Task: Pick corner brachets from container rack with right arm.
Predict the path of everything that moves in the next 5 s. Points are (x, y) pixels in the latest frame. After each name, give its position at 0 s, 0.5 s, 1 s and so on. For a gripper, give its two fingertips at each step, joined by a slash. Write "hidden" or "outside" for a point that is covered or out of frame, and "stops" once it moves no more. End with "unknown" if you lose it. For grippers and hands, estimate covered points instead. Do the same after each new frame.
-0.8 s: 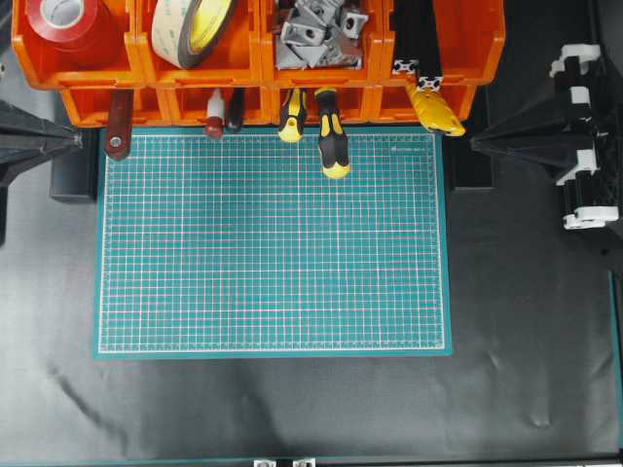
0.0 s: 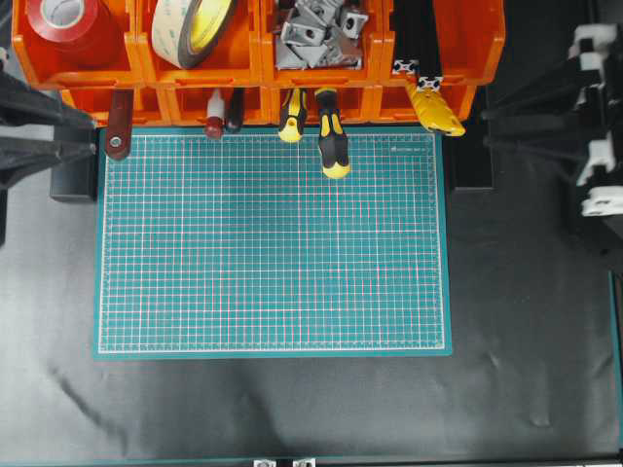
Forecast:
grey metal corner bracket: (305, 33) (305, 33) (305, 33) (305, 33) (304, 31) (304, 30) (305, 31) (307, 37) (310, 43) (311, 141) (313, 240)
grey metal corner bracket: (317, 12) (317, 12) (317, 12) (316, 12) (311, 15) (305, 17) (304, 19) (308, 20) (313, 21) (314, 124) (315, 229)
left gripper: (95, 123)/(95, 149) (89, 136)/(89, 154) (82, 149)/(82, 160) (77, 159)/(77, 164) (76, 157)/(76, 162) (76, 156)/(76, 161) (74, 154)/(74, 159) (69, 151)/(69, 156) (63, 148)/(63, 154) (51, 142)/(51, 148) (38, 135)/(38, 142)
right gripper: (483, 115)/(485, 142) (428, 82)/(430, 106) (373, 48)/(376, 71) (326, 21)/(330, 42) (316, 18)/(320, 40) (307, 16)/(310, 39) (302, 17)/(304, 40) (305, 22)/(305, 45) (308, 27)/(307, 50) (310, 126)/(311, 149) (312, 227)/(316, 248)

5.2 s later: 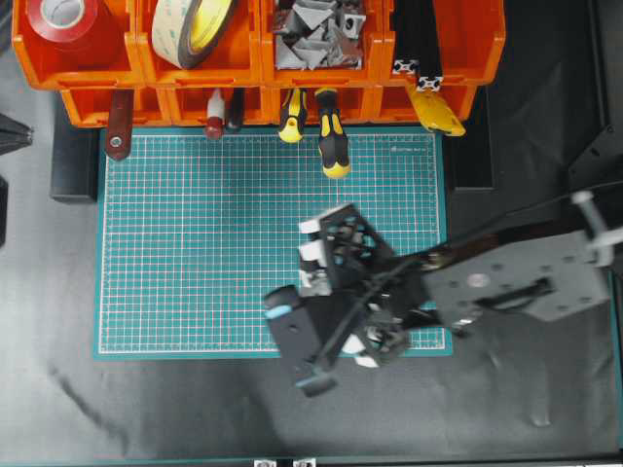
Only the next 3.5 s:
grey metal corner bracket: (313, 282) (285, 267) (279, 266) (281, 279) stops
grey metal corner bracket: (315, 272) (282, 257) (276, 253) (280, 214) (281, 207) stops
right gripper: (313, 270)/(318, 290) (283, 255)/(289, 277) (277, 250)/(284, 274) (278, 232)/(295, 294) (320, 222)/(338, 290) (367, 214)/(384, 281) (400, 210)/(417, 277) (431, 206)/(449, 273)

